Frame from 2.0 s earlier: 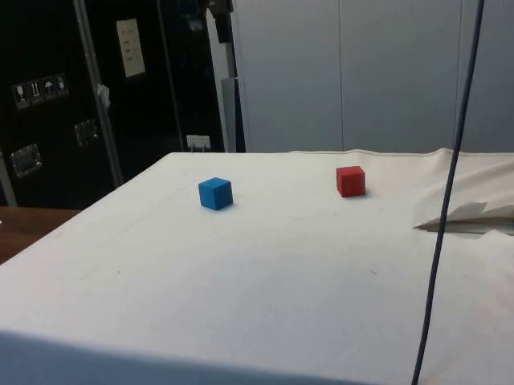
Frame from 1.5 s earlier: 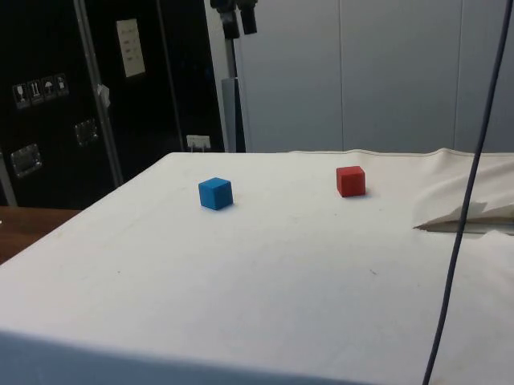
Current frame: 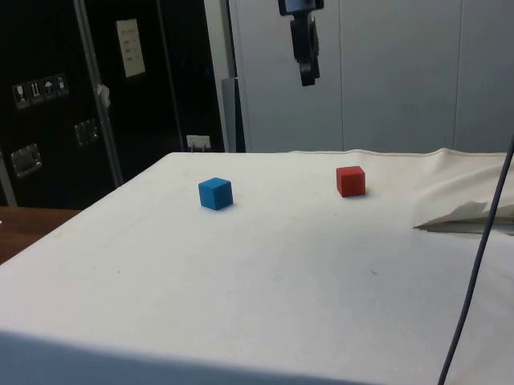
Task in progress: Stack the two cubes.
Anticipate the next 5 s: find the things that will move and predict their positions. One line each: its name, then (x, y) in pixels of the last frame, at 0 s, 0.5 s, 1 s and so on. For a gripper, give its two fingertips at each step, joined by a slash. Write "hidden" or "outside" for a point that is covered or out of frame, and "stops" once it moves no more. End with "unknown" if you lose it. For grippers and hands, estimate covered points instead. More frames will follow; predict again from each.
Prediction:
robot gripper: (308, 84)/(314, 76) (328, 99)/(327, 90) (335, 107)/(334, 98) (341, 118)/(338, 108) (347, 129)/(341, 118) (353, 140)/(345, 128) (358, 159)/(347, 144) (360, 174)/(349, 155) (361, 183)/(349, 161) stops

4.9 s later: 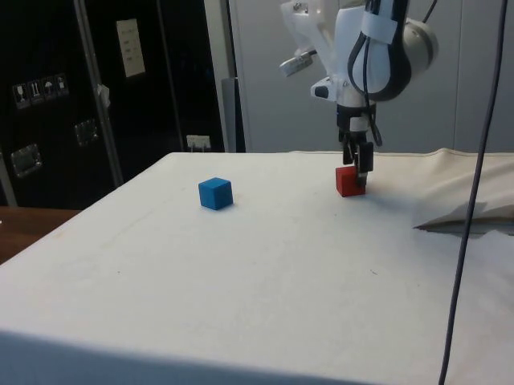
red cube: (350, 181) (350, 181) (350, 181) (350, 181) (350, 181) (350, 181) (349, 180) (335, 163) (321, 147) (304, 133) (285, 122)
robot gripper: (361, 185)/(348, 164) (361, 184)/(346, 164) (362, 186)/(347, 166) (363, 189)/(348, 169) (361, 189)/(346, 170) (359, 190)/(345, 172) (357, 189)/(345, 176) (344, 172)/(333, 159) (330, 155)/(319, 143) (313, 140)/(302, 130) (292, 130)/(282, 120)

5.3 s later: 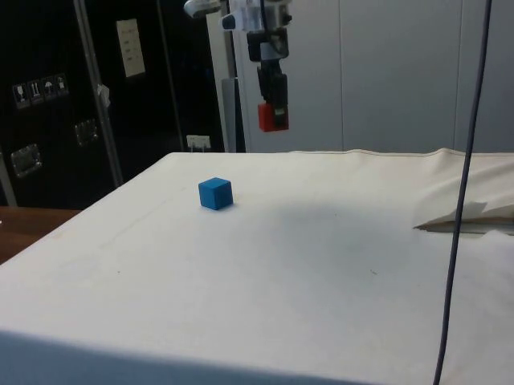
red cube: (273, 116) (252, 117) (231, 120) (214, 132) (209, 146) (210, 159) (211, 168) stops
robot gripper: (279, 124)/(271, 115) (258, 124)/(250, 115) (237, 128)/(229, 119) (219, 140)/(212, 130) (214, 155)/(207, 144) (215, 168)/(209, 156) (216, 176)/(209, 164) (217, 179)/(210, 167) (218, 180)/(209, 164) (215, 169)/(206, 153) (210, 145)/(201, 130)

